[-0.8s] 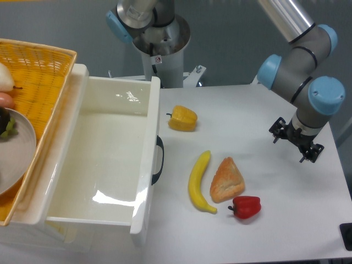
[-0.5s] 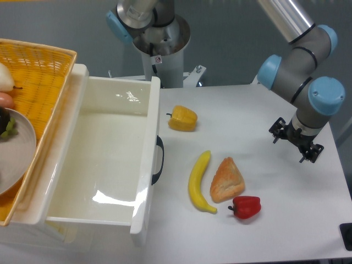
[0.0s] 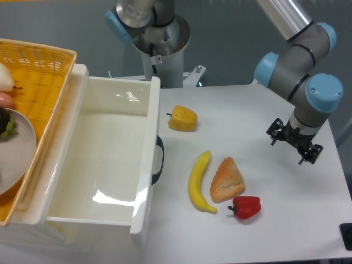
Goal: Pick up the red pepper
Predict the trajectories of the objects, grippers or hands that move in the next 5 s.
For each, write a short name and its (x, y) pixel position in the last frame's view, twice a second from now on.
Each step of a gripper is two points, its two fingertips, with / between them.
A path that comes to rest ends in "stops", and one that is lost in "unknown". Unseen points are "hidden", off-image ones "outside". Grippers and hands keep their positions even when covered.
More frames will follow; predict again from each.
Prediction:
red pepper: (246, 207) (246, 207) (246, 207) (246, 207) (246, 207) (246, 207) (246, 207) (246, 208) (247, 208) (251, 206) (265, 199)
gripper: (300, 160)/(275, 143) (294, 164)/(266, 151) (281, 183)/(255, 166) (271, 208)/(246, 188) (271, 211)/(248, 189) (260, 214)/(239, 192) (259, 216)/(238, 193) (258, 218)/(237, 195) (256, 216)/(240, 198) (257, 214)/(243, 199) (281, 201)/(264, 187)

